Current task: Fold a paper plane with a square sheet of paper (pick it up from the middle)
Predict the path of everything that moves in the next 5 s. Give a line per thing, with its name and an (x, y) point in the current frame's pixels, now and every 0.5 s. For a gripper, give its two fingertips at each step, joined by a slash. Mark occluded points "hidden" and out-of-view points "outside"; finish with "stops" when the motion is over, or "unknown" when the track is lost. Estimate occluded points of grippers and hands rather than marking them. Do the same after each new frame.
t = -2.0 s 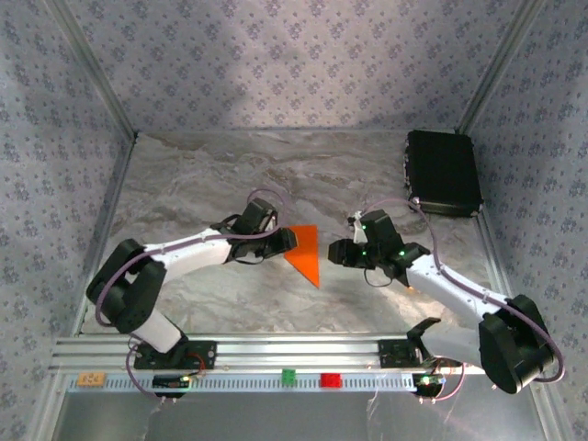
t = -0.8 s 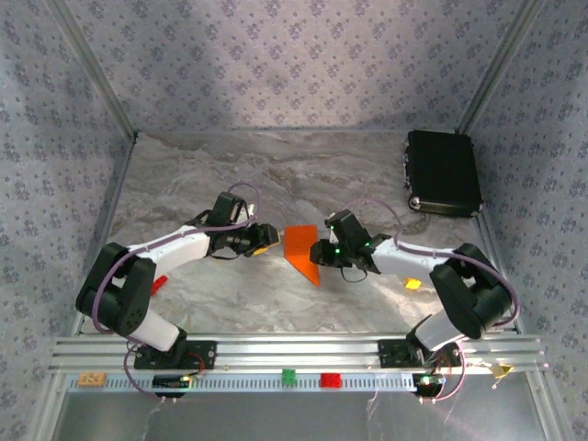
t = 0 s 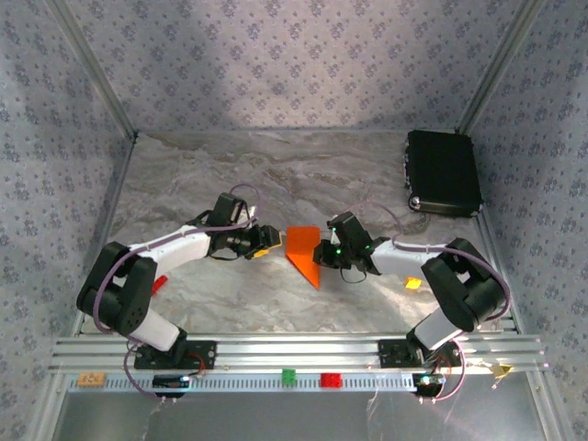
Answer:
robot's left gripper: (269, 250)/(280, 243) (275, 251)/(288, 242) (285, 246)/(295, 239) (293, 243)/(296, 240) (289, 248)/(289, 248) (289, 251)/(293, 247) (293, 245)/(296, 242) stops
robot's right gripper: (315, 256)/(316, 257) (316, 254)/(318, 255) (317, 255)/(318, 255) (317, 255)/(319, 256) (322, 249)/(331, 251) (314, 264)/(326, 260) (306, 281)/(315, 271) (307, 279)/(314, 271) (310, 276)/(313, 273) stops

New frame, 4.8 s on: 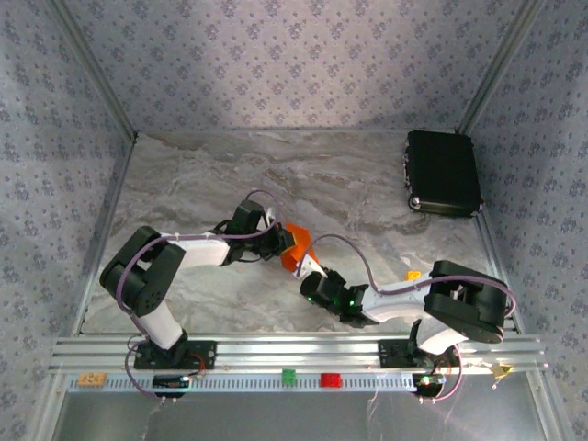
robot's left gripper: (295, 244)/(296, 243) (296, 244)/(296, 243) (295, 244)/(296, 244) (295, 245)/(296, 244) (288, 247)/(296, 241) (278, 241)/(290, 233) (278, 243)/(289, 235) (281, 243)/(285, 240) (287, 247)/(289, 245) stops
robot's right gripper: (310, 275)/(315, 270) (310, 273)/(314, 270) (311, 273)/(314, 270) (312, 272)/(313, 271) (311, 271)/(311, 271) (307, 268)/(307, 268) (304, 270)/(304, 270) (300, 268)/(300, 268) (301, 265)/(301, 265) stops

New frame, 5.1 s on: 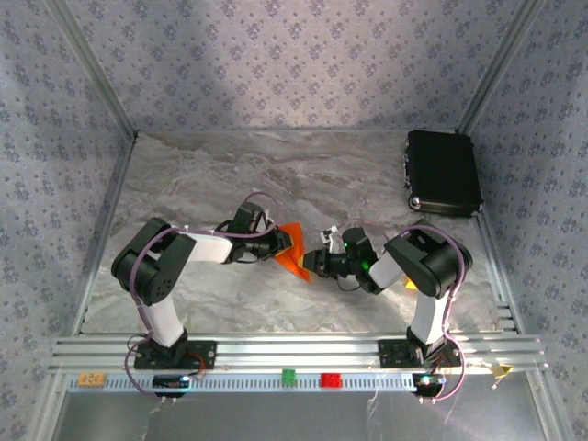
robot's left gripper: (290, 246)/(293, 244) (290, 246)/(293, 244) (276, 243)/(289, 233) (280, 242)/(294, 232) (279, 240)/(294, 228) (278, 236)/(295, 221) (281, 238)/(290, 230) (286, 239)/(287, 239) (280, 243)/(281, 242) stops
robot's right gripper: (299, 262)/(301, 264) (299, 263)/(301, 264) (302, 264)/(305, 265) (300, 269)/(306, 268) (301, 270)/(307, 270) (299, 269)/(304, 269) (302, 265)/(307, 264) (311, 264)/(321, 259) (302, 280)/(311, 270) (296, 276)/(305, 266) (300, 271)/(304, 267)

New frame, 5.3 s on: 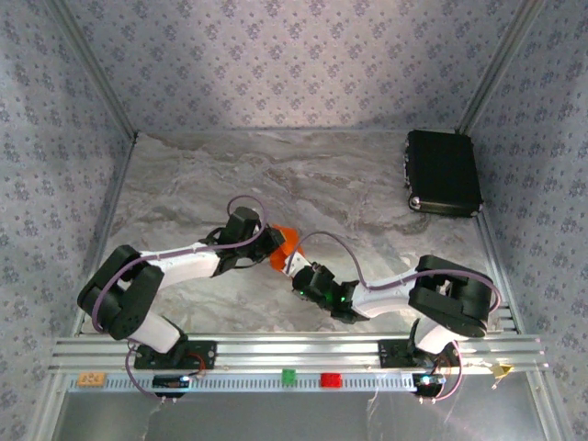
robot's left gripper: (282, 242)/(284, 240) (282, 242)/(284, 240) (282, 242)/(284, 240) (282, 242)/(283, 240) (281, 242)/(283, 240) (281, 242)/(283, 240) (282, 242)/(283, 240) (282, 242)/(283, 240) (282, 242)/(283, 241) (276, 244)/(282, 239) (266, 239)/(275, 232)

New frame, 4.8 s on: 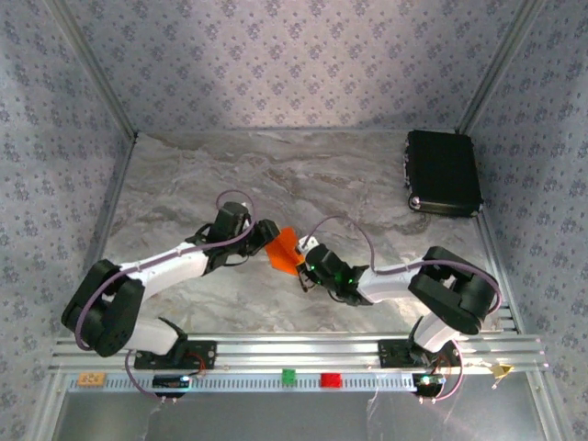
robot's left gripper: (268, 240)/(277, 232) (267, 242)/(276, 235) (275, 243)/(280, 238) (282, 243)/(285, 240) (290, 242)/(292, 240) stops

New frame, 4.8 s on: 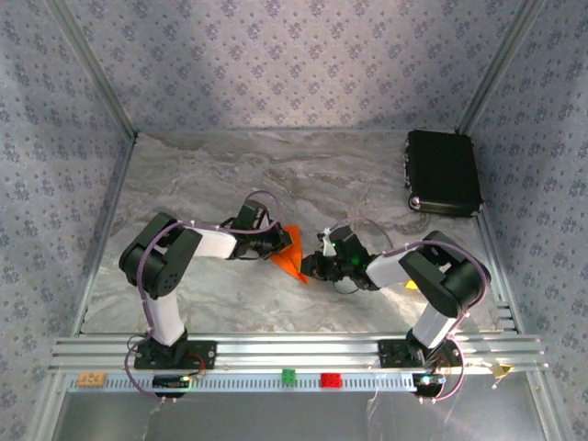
robot's right gripper: (299, 269)/(301, 269) (302, 273)/(304, 274) (303, 275)/(306, 275) (305, 277)/(307, 277) (307, 279)/(310, 279) (295, 258)/(296, 258) (290, 263)/(290, 263) (294, 268)/(295, 268) (302, 276)/(302, 276) (309, 284)/(309, 284) (301, 268)/(301, 268)

